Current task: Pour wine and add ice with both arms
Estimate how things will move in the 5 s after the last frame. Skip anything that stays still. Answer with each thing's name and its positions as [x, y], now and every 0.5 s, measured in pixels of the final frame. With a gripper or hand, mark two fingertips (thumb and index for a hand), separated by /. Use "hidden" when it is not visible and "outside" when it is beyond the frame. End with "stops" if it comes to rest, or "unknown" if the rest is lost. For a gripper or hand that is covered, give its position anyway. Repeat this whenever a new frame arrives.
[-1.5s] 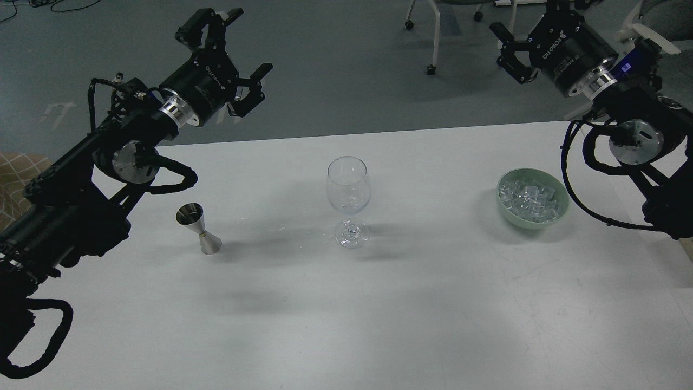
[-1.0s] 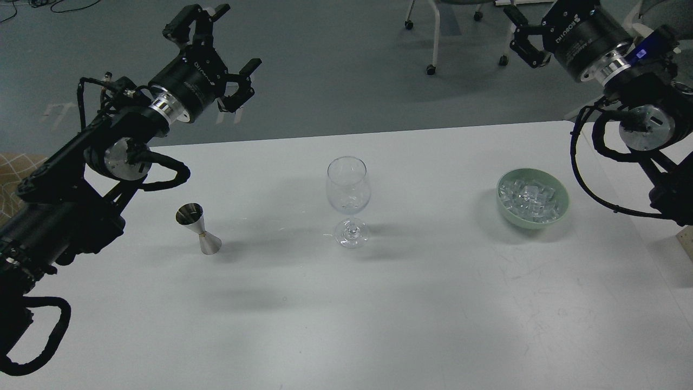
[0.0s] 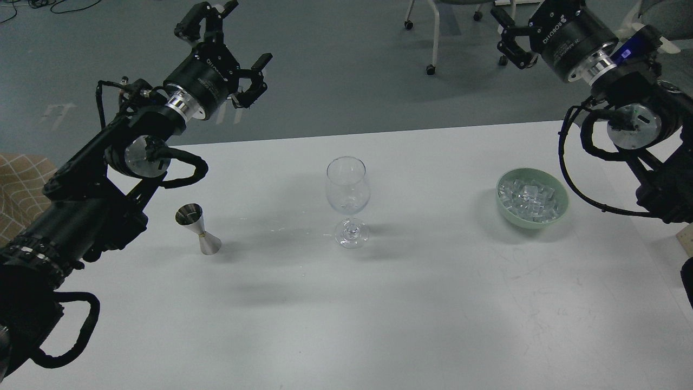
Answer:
left robot hand: [270, 55]/[235, 2] [270, 55]/[235, 2] [270, 55]/[235, 1] [249, 66]/[211, 13] [200, 92]/[153, 42] [150, 123]/[94, 77] [160, 191]/[105, 155] [191, 242]/[141, 215] [209, 253]/[163, 233] [221, 235]/[172, 222] [222, 224]/[181, 220]
robot's left gripper: [234, 4]/[267, 52] [229, 1]/[262, 49] [236, 4]/[269, 53] [230, 4]/[263, 52] outside/[217, 45] [93, 74]/[147, 117] [102, 206]/[152, 234] [148, 237]/[193, 259] [164, 232]/[206, 250] [184, 210]/[219, 227] [198, 212]/[220, 223]

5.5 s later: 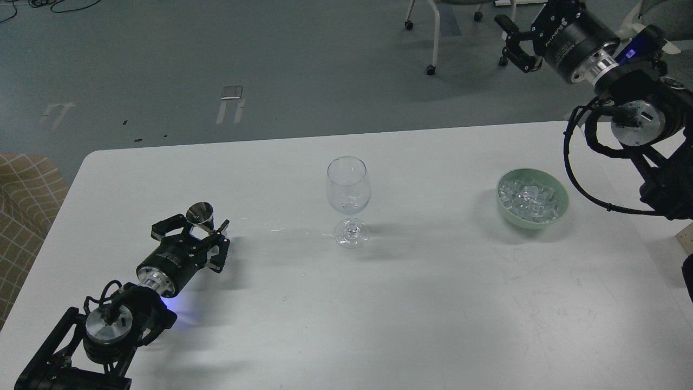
steel jigger: [206, 229] [211, 225] [214, 214] [224, 169] [234, 145] [256, 142] [271, 137] [292, 145] [297, 145] stops
left robot hand: [227, 222]/[189, 220] [222, 219]/[199, 222] [227, 208]/[203, 211] [238, 164]/[212, 165] [249, 140]/[223, 141] [270, 140]/[246, 135] [285, 137]/[262, 130] [302, 149]/[284, 136] [305, 151]/[290, 135] [306, 153]/[293, 136] [307, 155]/[296, 138]
right robot hand: [497, 17]/[537, 0] [497, 18]/[537, 0] [495, 22]/[535, 0] [497, 24]/[536, 0] [499, 25]/[538, 0] [497, 24]/[536, 0] [490, 27]/[530, 0] [489, 30]/[528, 0] [485, 31]/[525, 0] stops
robot's left gripper: [208, 211]/[223, 219] [215, 212]/[218, 214] [221, 201]/[221, 202] [230, 160]/[230, 160] [242, 136]/[242, 136] [268, 132]/[268, 132] [282, 127]/[282, 127] [306, 137]/[306, 137] [310, 136]/[310, 136] stops
robot's right gripper: outside/[500, 17] outside/[499, 18] outside/[498, 22] outside/[498, 25] outside/[502, 24] outside/[499, 23] outside/[492, 26] outside/[492, 29] outside/[487, 32] stops

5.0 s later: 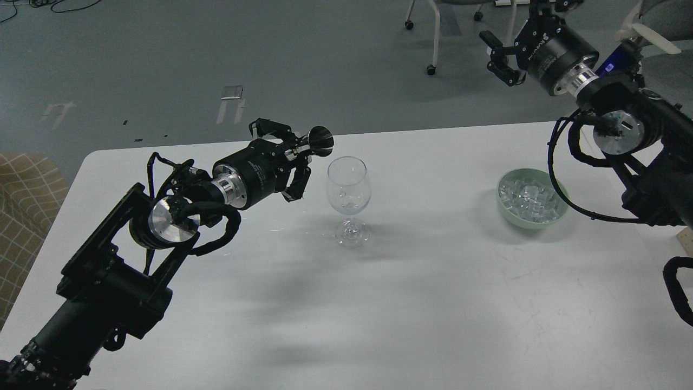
steel jigger: [301, 147] [302, 146] [303, 144] [301, 144] [302, 141] [305, 141] [306, 140] [293, 127] [299, 124] [291, 126] [203, 150]
left robot hand: [307, 155]/[296, 138] [305, 155]/[298, 136] [302, 155]/[300, 134] [299, 155]/[302, 131] [298, 153]/[310, 126] [298, 151]/[312, 124] [301, 146]/[317, 123] [293, 133]/[310, 113] [296, 131]/[318, 111] [284, 134]/[300, 108] [218, 147]/[192, 148]
robot's left gripper: [313, 139]/[313, 139] [313, 137]/[313, 137] [310, 135]/[310, 135] [308, 133]/[308, 133] [310, 129]/[310, 129] [309, 126]/[309, 126] [315, 126]/[315, 126] [305, 115]/[305, 115] [313, 115]/[313, 115] [304, 115]/[304, 115] [214, 134]/[214, 134]

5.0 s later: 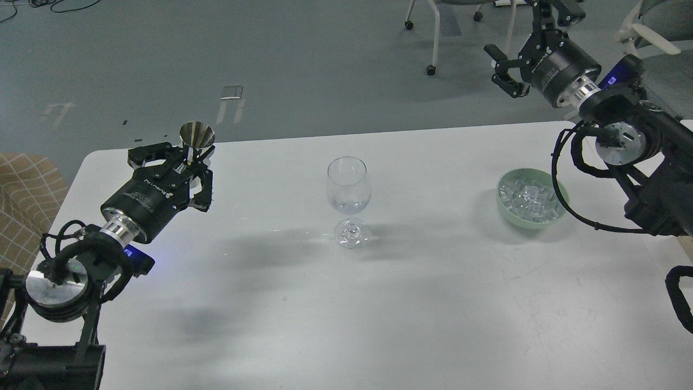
steel jigger: [195, 153] [197, 179] [199, 205] [194, 221] [191, 227] [189, 227] stops
left robot hand: [211, 148]/[182, 152] [212, 175]/[184, 180] [213, 201]/[187, 207] [211, 210]/[177, 217] [209, 214]/[172, 219] [214, 218]/[163, 216] [204, 229]/[158, 212] [179, 251]/[132, 231] [121, 219]/[66, 195] [80, 90]/[10, 44] [176, 73]/[134, 24]
robot's left gripper: [208, 139]/[208, 139] [213, 195]/[213, 195] [204, 200]/[214, 203] [194, 203]/[209, 209] [187, 204]/[208, 212] [174, 204]/[215, 221] [160, 210]/[203, 228] [138, 229]/[181, 248] [60, 188]/[113, 212] [7, 43]/[71, 84] [128, 22]/[169, 66]

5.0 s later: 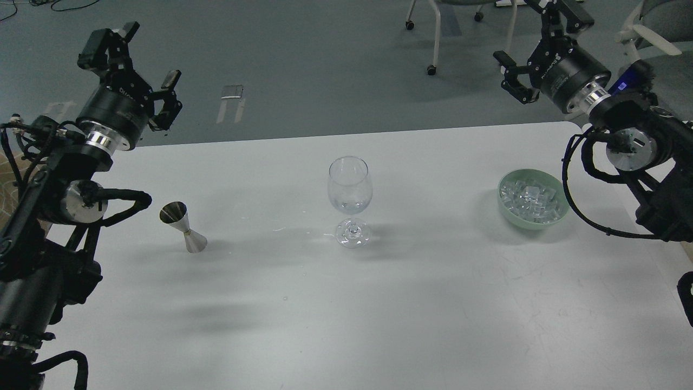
left robot hand: [178, 73]/[136, 24] [204, 85]/[165, 39] [238, 93]/[206, 48] [241, 94]/[209, 48] [244, 94]/[211, 48] stops
right robot hand: [496, 54]/[526, 0] [546, 67]/[549, 19] [561, 110]/[561, 95] [541, 169]/[581, 150] [521, 192]/[558, 174] [519, 194]/[552, 177] [517, 196]/[544, 180] [517, 198]/[539, 184] [518, 195]/[539, 182] [519, 195]/[538, 183] [520, 195]/[534, 187]
robot's left gripper: [130, 23]/[170, 67] [169, 42]/[206, 84] [203, 48]/[234, 90] [207, 49]/[239, 91] stops
robot's right gripper: [527, 3]/[497, 54] [553, 21]/[551, 66] [552, 97]/[589, 96] [547, 179]/[584, 163] [521, 197]/[553, 181] [521, 199]/[548, 185] [517, 201]/[542, 188] [519, 203]/[540, 191] [519, 200]/[539, 188] [521, 200]/[535, 192] [523, 200]/[529, 196]

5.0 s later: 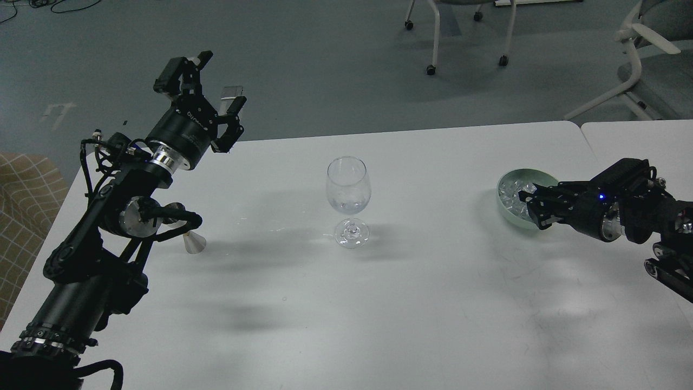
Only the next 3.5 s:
clear ice cube: [528, 190] [511, 159] [486, 119] [438, 127] [389, 138] [347, 150] [339, 157] [346, 192]
right robot hand: [520, 195]/[534, 187] [503, 166]/[516, 157] [477, 128]/[491, 116] [430, 137]/[444, 123] [382, 149]/[395, 135] [340, 161]/[353, 147] [332, 167]/[345, 154] [329, 169]/[340, 153]
robot's right gripper: [523, 200]/[529, 197] [531, 171]/[537, 167] [483, 132]/[488, 126] [400, 132]/[405, 125] [354, 161]/[359, 153] [345, 167]/[350, 158] [335, 175]/[343, 163] [332, 176]/[342, 161]

